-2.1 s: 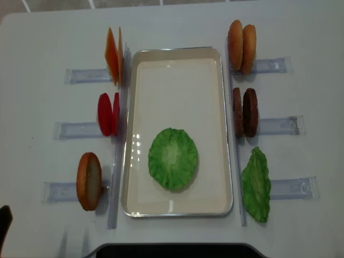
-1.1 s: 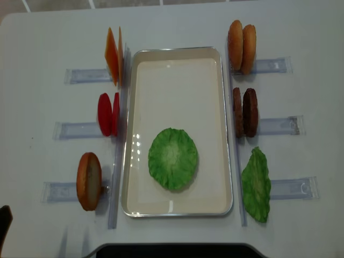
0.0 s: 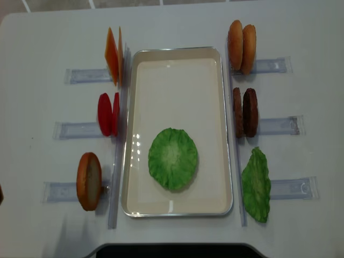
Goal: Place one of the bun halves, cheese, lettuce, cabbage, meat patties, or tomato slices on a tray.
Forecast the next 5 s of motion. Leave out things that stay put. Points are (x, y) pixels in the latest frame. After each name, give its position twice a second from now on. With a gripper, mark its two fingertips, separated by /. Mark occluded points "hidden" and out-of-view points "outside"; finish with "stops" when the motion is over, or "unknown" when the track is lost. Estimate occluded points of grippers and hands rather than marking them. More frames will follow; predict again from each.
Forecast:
red tomato slice: (116, 114) (116, 114) (116, 114) (116, 114) (116, 114) (116, 114) (116, 114) (116, 114) (118, 107) (121, 97) (122, 90)
black robot gripper: outside (40, 106)/(25, 109) (54, 104)/(34, 106) (66, 102)/(45, 104) (92, 102)/(71, 102) (123, 106)/(103, 104) (126, 112)/(106, 109) (128, 118)/(110, 115) (128, 110)/(114, 108) (127, 98)/(118, 98) (124, 89)/(121, 89)

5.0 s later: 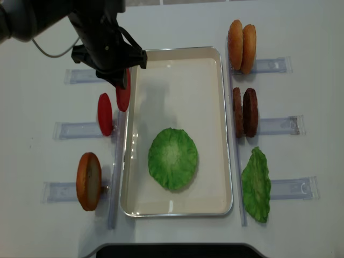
red tomato slice: (123, 89) (129, 98) (142, 105) (155, 112) (182, 118) (188, 147) (173, 158) (173, 156) (172, 156) (170, 157) (168, 158)
black robot gripper: (125, 88)/(121, 88) (131, 96)/(127, 97) (143, 101)/(140, 104) (156, 107)/(153, 111) (182, 113)/(179, 118) (186, 143)/(183, 148) (169, 155)/(167, 159) (170, 154)/(167, 158) (169, 153)/(166, 158) (167, 154)/(164, 158) (167, 153)/(162, 159)

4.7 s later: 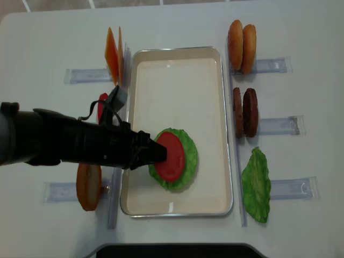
red tomato slice: (169, 156) (168, 159) (165, 159) (164, 158) (164, 159) (162, 161) stops
black robot gripper: (166, 154)/(163, 158) (167, 153)/(161, 159) (169, 151)/(156, 161) (169, 147)/(152, 160) (166, 149)/(149, 161) (161, 153)/(146, 163) (157, 150)/(144, 160) (154, 144)/(140, 153) (135, 131)/(119, 136) (95, 104)/(77, 106) (63, 104)/(43, 104)

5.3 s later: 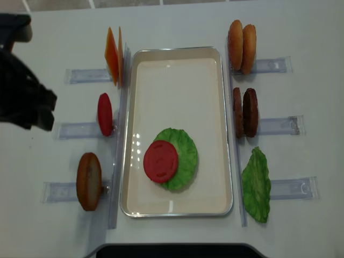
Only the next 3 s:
black robot gripper: (49, 130)/(28, 128) (36, 200)/(14, 213) (23, 203)/(0, 200) (8, 204)/(0, 209) stops

